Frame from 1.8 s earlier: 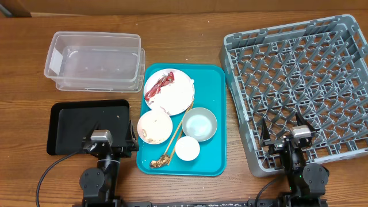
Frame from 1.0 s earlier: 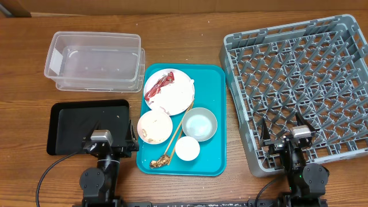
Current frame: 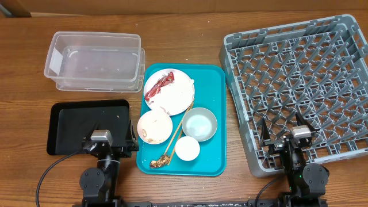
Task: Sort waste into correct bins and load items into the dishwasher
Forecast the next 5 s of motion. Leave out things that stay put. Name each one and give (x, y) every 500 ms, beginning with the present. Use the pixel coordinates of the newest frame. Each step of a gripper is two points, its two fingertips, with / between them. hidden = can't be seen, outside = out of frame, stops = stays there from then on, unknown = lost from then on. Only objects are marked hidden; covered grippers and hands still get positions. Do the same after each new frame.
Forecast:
robot's left gripper: (100, 122)/(130, 121) (100, 122)/(130, 121) (100, 122)/(130, 121) (100, 125)/(129, 122) (101, 109)/(131, 105) (103, 97)/(133, 91) (146, 77)/(171, 82) (151, 86)/(167, 90) (155, 83)/(163, 85) (157, 80)/(164, 82) (158, 78)/(164, 80)
robot's right gripper: (263, 118)/(295, 113) (263, 118)/(295, 113) (263, 118)/(295, 113) (271, 115)/(301, 114) (278, 102)/(310, 108) (276, 102)/(308, 109) (276, 103)/(308, 110) (276, 105)/(308, 112) stops

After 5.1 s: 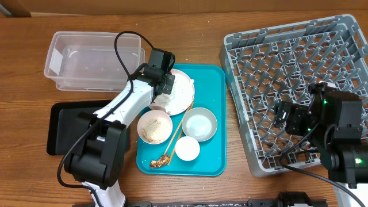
white paper napkin: (172, 94) (172, 94) (172, 94) (172, 94) (172, 94) (172, 92) (167, 81) (132, 63) (120, 63) hidden (121, 68)
robot's left gripper: (159, 78)/(164, 80) (161, 80)/(161, 80) (134, 46)/(135, 46) (109, 48)/(121, 48) (160, 79)/(175, 83) (166, 97)/(171, 98) (158, 71)/(158, 71) (107, 50)/(111, 49) (99, 54)/(117, 53) (116, 77)/(138, 77) (138, 102)/(160, 102)

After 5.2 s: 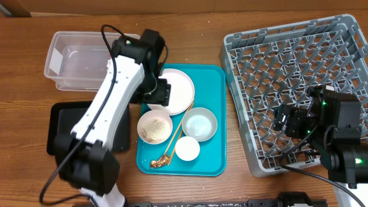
pink bowl: (155, 126) (155, 126) (155, 126) (155, 131) (149, 121) (122, 114) (118, 111) (115, 109) (113, 109) (107, 107) (107, 107)
rice grains: (153, 131) (153, 131) (153, 131) (154, 135) (148, 126) (122, 118) (113, 119) (109, 124) (110, 131) stops
robot's left gripper: (144, 104)/(166, 105) (156, 113)/(179, 116) (162, 128)/(176, 129) (171, 135)/(171, 135) (163, 124)/(163, 124) (137, 111)/(137, 111) (114, 109)/(114, 109) (120, 107)/(120, 107) (113, 110)/(113, 110) (109, 109)/(109, 109) (107, 105)/(107, 105)

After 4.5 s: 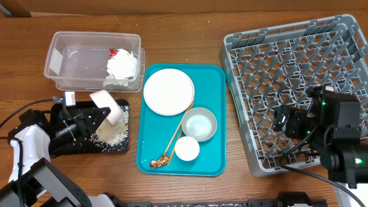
pink bowl: (107, 107) (107, 107) (106, 107) (110, 107) (135, 114) (152, 122) (156, 129) stops
white cup: (187, 148) (187, 148) (187, 148) (187, 148) (187, 148) (187, 148) (187, 148) (187, 148) (187, 151) (190, 146) (204, 99)
robot's left gripper: (109, 109)/(109, 109) (107, 105)/(107, 105) (108, 107)/(108, 107) (112, 111)/(112, 111) (146, 113)/(146, 113) (170, 132)/(170, 132) (163, 132)/(173, 135) (169, 125)/(180, 128) (176, 148)/(179, 149) (182, 150)/(183, 150) (193, 90)/(194, 90)
robot's right gripper: (275, 111)/(307, 118) (275, 111)/(307, 118) (275, 111)/(307, 119) (274, 112)/(306, 120) (274, 113)/(306, 121) (274, 113)/(306, 121) (274, 113)/(306, 121) (274, 113)/(306, 120) (274, 113)/(306, 120) (280, 113)/(313, 121) (244, 100)/(268, 101)

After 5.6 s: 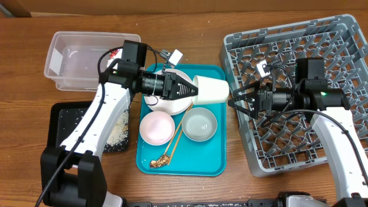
white cup: (210, 90) (221, 95) (221, 94) (232, 92) (293, 81) (336, 97) (352, 118) (346, 121) stops
robot's left gripper: (199, 91)/(199, 91) (209, 96)/(209, 96) (209, 95)/(209, 95) (204, 97)/(210, 95) (160, 102)/(173, 101) (147, 102)/(161, 101) (147, 102)/(160, 102) (146, 102)/(161, 102) (144, 102)/(161, 102) (135, 107)/(154, 106) (133, 111)/(153, 109)
robot's right gripper: (229, 103)/(233, 94) (222, 106)/(222, 96) (222, 103)/(222, 94) (221, 101)/(225, 95) (269, 85)/(284, 89) (360, 101)/outside (350, 111)/(364, 127) (343, 109)/(359, 128) (333, 104)/(347, 123) (268, 85)/(286, 93) (210, 116)/(230, 116)

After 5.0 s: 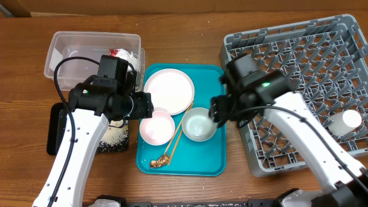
grey bowl: (200, 124) (200, 124) (204, 116) (243, 82) (294, 40) hidden (357, 55) (352, 63) hidden (349, 67) (349, 67)
robot's right gripper: (210, 116)/(230, 116) (204, 134)/(222, 134) (215, 136)/(215, 136) (260, 79)/(260, 79) (357, 42)/(357, 42) outside (344, 72)/(351, 74) (324, 68)/(345, 76) (341, 51)/(361, 65) outside (364, 73)/outside

